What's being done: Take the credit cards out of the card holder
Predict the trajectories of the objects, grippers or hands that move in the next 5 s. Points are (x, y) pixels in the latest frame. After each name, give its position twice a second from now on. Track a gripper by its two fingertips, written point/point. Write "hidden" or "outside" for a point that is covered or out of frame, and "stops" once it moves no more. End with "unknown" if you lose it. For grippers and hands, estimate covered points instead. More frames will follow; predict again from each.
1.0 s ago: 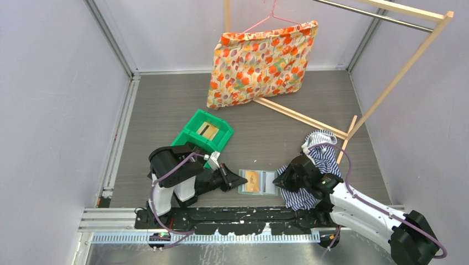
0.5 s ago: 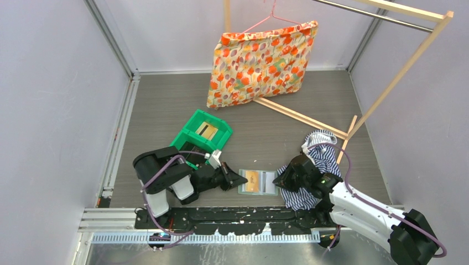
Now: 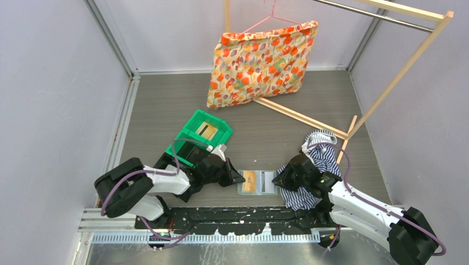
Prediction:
gold credit card: (248, 181) (238, 181) (232, 174) (223, 151) (216, 127) (211, 120) (209, 124) (209, 130) (211, 134) (212, 134) hidden
robot's left gripper: (244, 179)/(244, 179) (233, 180)/(233, 180) (229, 169)/(229, 169) (225, 152)/(225, 152) (217, 128)/(217, 128) (211, 116)/(211, 116) (208, 120)/(208, 120) (209, 128)/(209, 128) (203, 127)/(209, 128) (212, 121)/(218, 122) (217, 152)/(224, 153)
robot's right gripper: (274, 181)/(276, 183) (273, 181)/(276, 183) (273, 181)/(276, 183) (273, 180)/(276, 182) (275, 180)/(278, 182) (276, 180)/(279, 182) (276, 180)/(279, 182) (276, 180)/(279, 182) (277, 180)/(280, 182) (277, 180)/(281, 182) (276, 156)/(293, 162)

